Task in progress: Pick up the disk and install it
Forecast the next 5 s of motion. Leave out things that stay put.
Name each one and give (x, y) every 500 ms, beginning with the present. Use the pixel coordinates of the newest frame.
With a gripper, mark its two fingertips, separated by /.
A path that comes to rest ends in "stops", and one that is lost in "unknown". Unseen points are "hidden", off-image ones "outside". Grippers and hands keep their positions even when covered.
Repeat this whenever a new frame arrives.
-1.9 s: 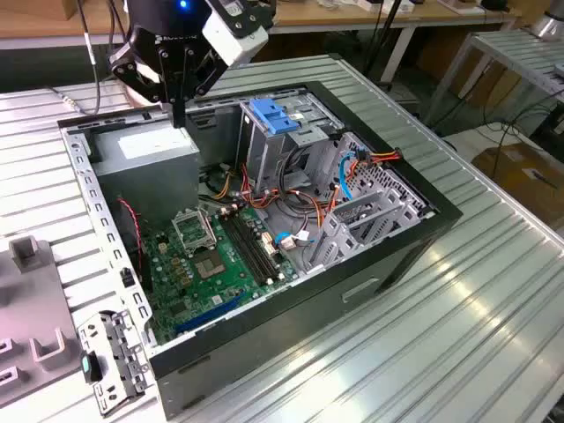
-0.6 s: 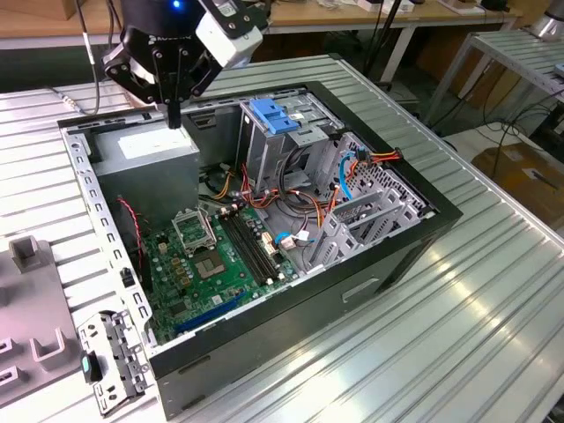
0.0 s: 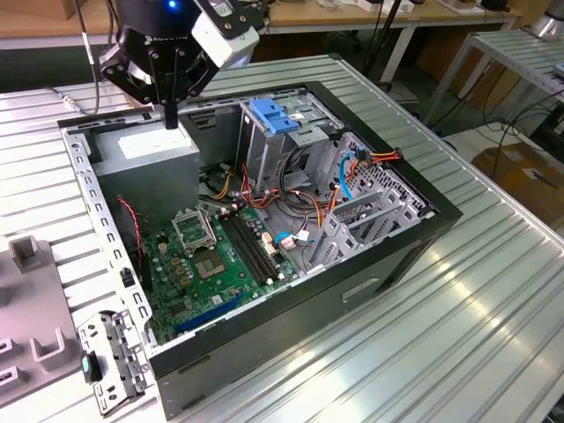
gripper: (171, 127)/(170, 127) (169, 128)/(168, 128) (166, 128)/(165, 128) (162, 129)/(162, 129) (160, 130)/(160, 130) (158, 130)/(157, 130) (155, 131)/(154, 131) (152, 131)/(152, 131) (150, 132)/(149, 132) (147, 133)/(146, 133) (144, 133)/(143, 133)

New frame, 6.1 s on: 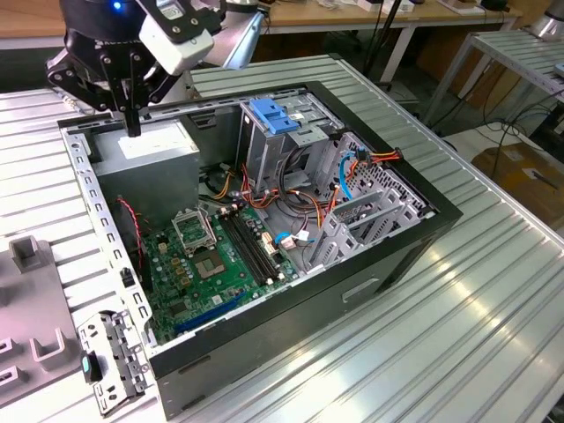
gripper: (135, 135)/(135, 135) (123, 136)/(122, 136) (107, 135)/(106, 135) (97, 135)/(96, 135) (88, 137)/(88, 137) (87, 137)/(86, 137) (87, 137)/(86, 137) (83, 138)/(82, 138) (76, 139)/(76, 139) (69, 141)/(69, 141) (63, 142)/(63, 142)

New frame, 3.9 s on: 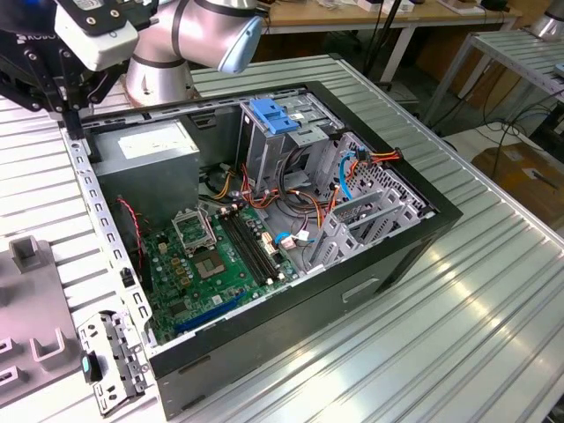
gripper: (77, 139)/(77, 139) (70, 140)/(70, 140) (64, 142)/(64, 142) (58, 143)/(58, 143) (52, 145)/(51, 145) (43, 147)/(43, 147) (37, 148)/(36, 148) (27, 150)/(26, 150) (20, 152)/(19, 152) (12, 154)/(11, 154) (1, 156)/(0, 156)

